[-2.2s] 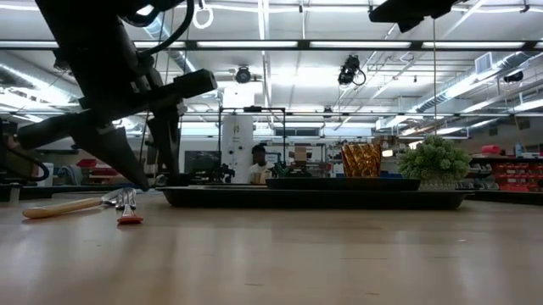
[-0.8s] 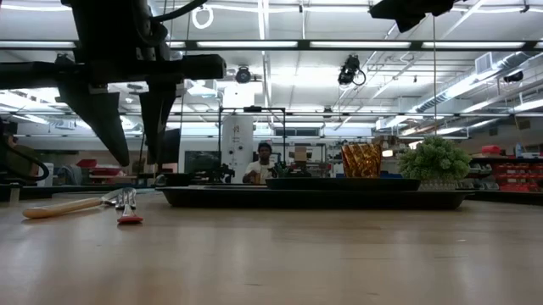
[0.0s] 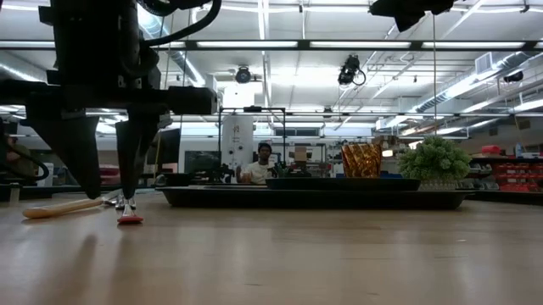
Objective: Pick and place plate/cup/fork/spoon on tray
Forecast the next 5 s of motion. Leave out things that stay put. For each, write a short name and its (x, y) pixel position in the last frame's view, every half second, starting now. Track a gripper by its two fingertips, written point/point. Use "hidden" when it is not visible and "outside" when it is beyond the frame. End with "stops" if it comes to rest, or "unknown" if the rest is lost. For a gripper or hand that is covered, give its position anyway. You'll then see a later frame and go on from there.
fork with red handle: (128, 207) (137, 207) (143, 207) (147, 207) (145, 207) (144, 208) (144, 208) (143, 208) (133, 208) (128, 208) (126, 209)
robot's left gripper: (96, 198)/(127, 198) (96, 207)/(127, 207) (112, 212)/(142, 211) (127, 205)/(157, 203) (144, 211)/(172, 209) (141, 199)/(169, 196) (125, 196)/(154, 193) (131, 195)/(158, 194) (124, 212)/(144, 212) (120, 213)/(120, 213) (121, 211)/(122, 211)
robot's right gripper: (375, 12)/(375, 12) (376, 9)/(375, 9) (376, 9)/(375, 9) (374, 6)/(374, 6) (376, 3)/(375, 3) (376, 4)/(376, 5) (376, 3)/(375, 3) (376, 5)/(376, 5) (380, 3)/(379, 4) outside outside

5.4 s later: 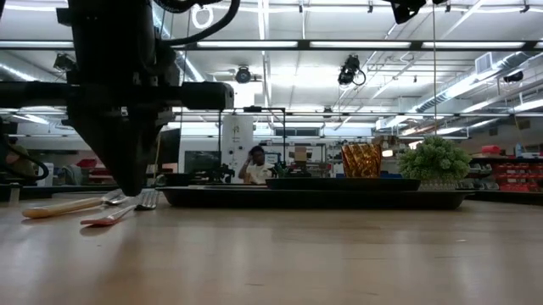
robot's left gripper: (132, 196)/(132, 196) (137, 169)/(137, 169) (138, 158)/(140, 158) (107, 176)/(133, 176) (110, 195)/(144, 194) (126, 215)/(152, 214) (131, 221)/(145, 221) (138, 219)/(142, 219) (138, 218)/(142, 218) (136, 213)/(139, 213) (138, 211)/(141, 211)
robot's right gripper: outside outside outside (362, 17)/(362, 17) (374, 22)/(374, 22) (378, 17)/(378, 17) stops

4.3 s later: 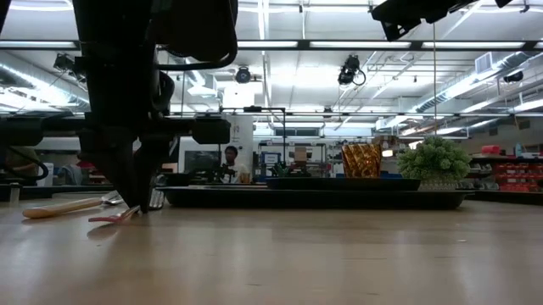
fork with red handle: (132, 208) (130, 208) (130, 207) (130, 206) (131, 206) (129, 201) (125, 191) (124, 185) (123, 178) (149, 167) (193, 154)
robot's left gripper: (137, 214)/(140, 213) (137, 212)/(140, 211) (138, 210)/(141, 210) (139, 210)/(142, 210) (138, 210)/(141, 210) (137, 205)/(140, 205) (136, 200)/(139, 200) (133, 201)/(136, 201) (130, 203)/(133, 203) (165, 142)/(168, 142) (201, 151)/(202, 151)

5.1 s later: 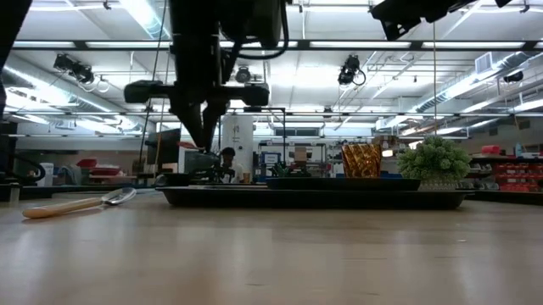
fork with red handle: (202, 152) (227, 165) (234, 175) (236, 185) (238, 191) stops
robot's left gripper: (204, 153)/(206, 153) (235, 161)/(237, 161) (244, 193)/(246, 193) (243, 196)/(252, 195) (226, 164)/(236, 164) (141, 148)/(149, 149) (67, 164)/(82, 168) (80, 199)/(93, 199) (79, 198)/(101, 198) (74, 218)/(95, 217) (78, 214)/(87, 215)
robot's right gripper: (377, 13)/(376, 13) (388, 5)/(388, 6) outside outside outside outside outside outside stops

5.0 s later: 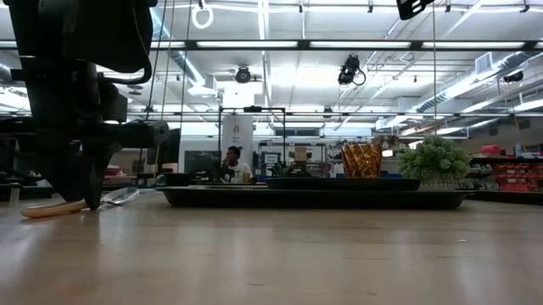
spoon with wooden handle: (84, 203) (92, 180) (170, 159) (210, 169) hidden hidden hidden hidden hidden hidden hidden
robot's left gripper: (78, 214)/(87, 215) (88, 186)/(97, 186) (173, 162)/(181, 161) (215, 174)/(221, 173) (216, 203)/(223, 202) (214, 185)/(236, 180) (253, 105)/(269, 94) outside outside outside outside
robot's right gripper: outside outside outside outside outside outside outside (424, 22)/(424, 23) (430, 47)/(430, 47) (438, 42)/(437, 43) (425, 62)/(424, 63)

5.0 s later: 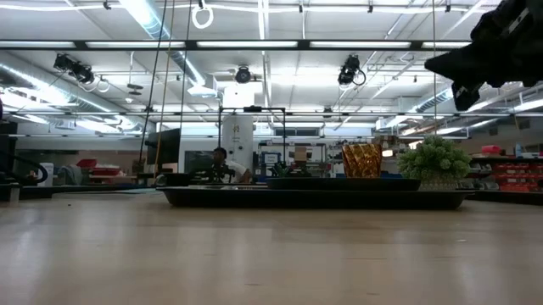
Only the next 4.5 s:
robot's left gripper: outside outside outside outside (197, 2)/(196, 1) (143, 40)/(142, 39) (126, 83)/(125, 82) (119, 56)/(118, 55) (121, 49)/(120, 47) (121, 49)/(120, 47)

